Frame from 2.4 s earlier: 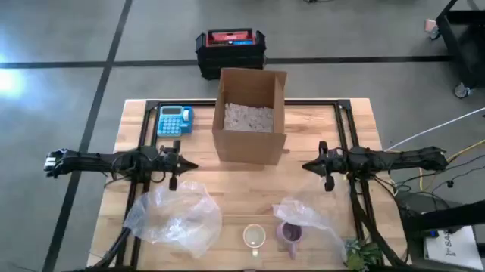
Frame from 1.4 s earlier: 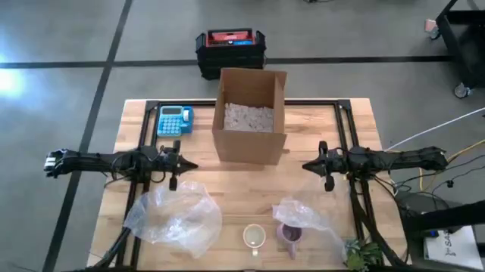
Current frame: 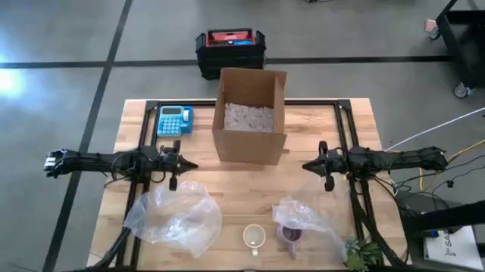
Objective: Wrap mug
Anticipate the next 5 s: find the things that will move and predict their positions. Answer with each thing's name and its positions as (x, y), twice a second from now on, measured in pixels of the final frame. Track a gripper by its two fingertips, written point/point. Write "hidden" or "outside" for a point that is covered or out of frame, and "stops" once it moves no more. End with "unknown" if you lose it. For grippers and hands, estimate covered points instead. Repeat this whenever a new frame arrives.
clear bubble wrap sheet: (313, 212) (313, 212) (313, 212) (313, 212) (312, 209) (310, 202) (309, 193) (309, 181) (309, 173) stops
left gripper: (199, 165)/(199, 167) (196, 160)/(196, 161) (193, 154)/(193, 156) (191, 148)/(191, 150) (203, 152)/(203, 154) (215, 155)/(215, 157) (221, 158)/(221, 160) (223, 160)/(223, 162) stops
right gripper: (302, 165)/(302, 168) (303, 164)/(303, 166) (304, 163)/(304, 165) (305, 162)/(305, 164) (301, 166)/(302, 168) (295, 156)/(296, 159) (295, 154)/(296, 157) (299, 158)/(299, 160) (301, 155)/(302, 160) (302, 162)/(305, 175) (293, 190)/(295, 202)

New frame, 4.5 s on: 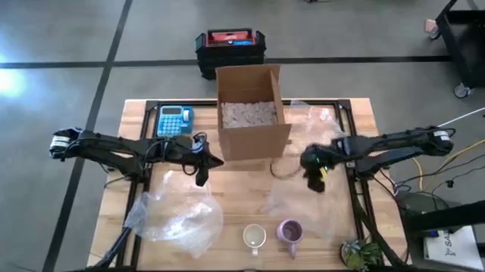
purple mug: (289, 234) (289, 234) (289, 234) (289, 234) (290, 235) hidden hidden (307, 196) stops
clear bubble wrap sheet: (308, 171) (308, 171) (306, 171) (306, 171) (305, 171) (305, 172) (305, 175) (307, 193) stops
right gripper: (302, 162)/(305, 175) (293, 190)/(295, 202) (287, 209)/(293, 217) (284, 223)/(291, 230) (284, 227)/(287, 232) (288, 203)/(289, 207) (292, 172)/(293, 176) (299, 190)/(301, 194) (297, 187)/(301, 193) (298, 192)/(302, 200) (294, 226)/(300, 236)

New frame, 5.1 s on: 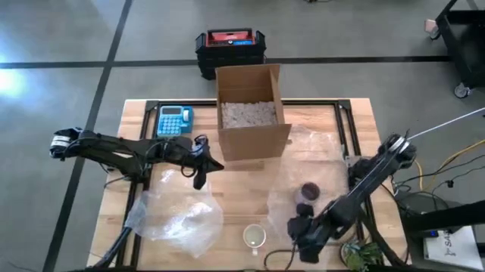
clear bubble wrap sheet: (307, 193) (306, 191) (309, 179) (310, 175) stops
left gripper: (224, 167)/(224, 168) (225, 167)/(225, 168) (226, 166)/(226, 168) (226, 168)/(226, 170) (231, 175)/(231, 178) (250, 185)/(249, 187) (257, 188)/(257, 190) stops
right gripper: (293, 236)/(299, 246) (290, 244)/(293, 246) (302, 224)/(305, 226) (301, 203)/(304, 205) (299, 199)/(301, 201) (292, 190)/(294, 193) (294, 190)/(296, 192) (305, 187)/(308, 189) (312, 178)/(316, 184) (315, 177)/(319, 186) (305, 178)/(314, 192)

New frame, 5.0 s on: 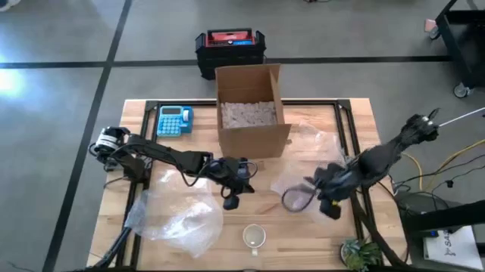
purple mug: (310, 188) (310, 188) hidden (309, 188) (304, 191) (290, 202) (288, 204) (289, 204) hidden hidden hidden
clear bubble wrap sheet: (311, 174) (311, 174) (311, 174) (311, 174) (308, 177) (300, 187) (298, 190) stops
left gripper: (255, 190)/(254, 192) (255, 190)/(254, 192) (255, 190)/(254, 192) (255, 190)/(254, 192) (256, 192)/(255, 194) (256, 195)/(255, 197) (259, 196)/(259, 198) (264, 196)/(263, 198) (265, 198)/(264, 201) (272, 199)/(271, 202) (273, 189)/(273, 192)
right gripper: (305, 178)/(314, 192) (299, 181)/(304, 193) (298, 181)/(303, 190) (305, 184)/(308, 189) (301, 188)/(303, 191) (290, 197)/(292, 200) (291, 193)/(294, 198) (287, 193)/(292, 201) (279, 200)/(284, 208) (277, 201)/(281, 207) (275, 197)/(278, 202)

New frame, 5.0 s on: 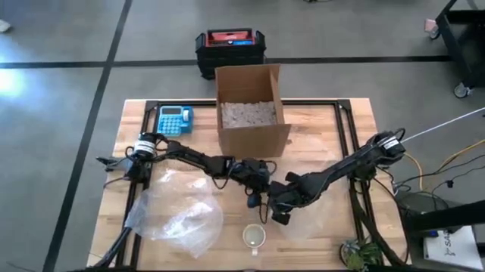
clear bubble wrap sheet: (301, 192) (305, 201) stops
left gripper: (274, 189)/(273, 192) (269, 187)/(268, 189) (277, 194)/(276, 196) (280, 196)/(279, 198) (280, 195)/(279, 198) (279, 193)/(278, 195) (281, 195)/(280, 197) (282, 195)/(281, 197) (282, 197)/(282, 199) stops
right gripper: (275, 197)/(278, 202) (274, 197)/(278, 201) (277, 196)/(280, 202) (287, 186)/(292, 192) (280, 197)/(284, 203) (279, 200)/(282, 204) (280, 196)/(284, 202) (294, 213)/(299, 219) (289, 209)/(294, 215) (284, 205)/(288, 209) (283, 204)/(287, 208)

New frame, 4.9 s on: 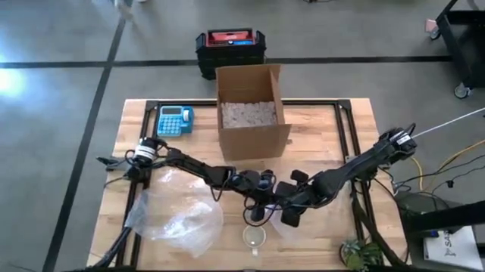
right gripper: (280, 201)/(283, 205) (293, 211)/(297, 217) (282, 201)/(284, 204) (282, 200)/(284, 203) (281, 201)/(283, 204) (283, 196)/(286, 199) (281, 199)/(283, 202) (282, 194)/(284, 198) (282, 196)/(284, 200) stops

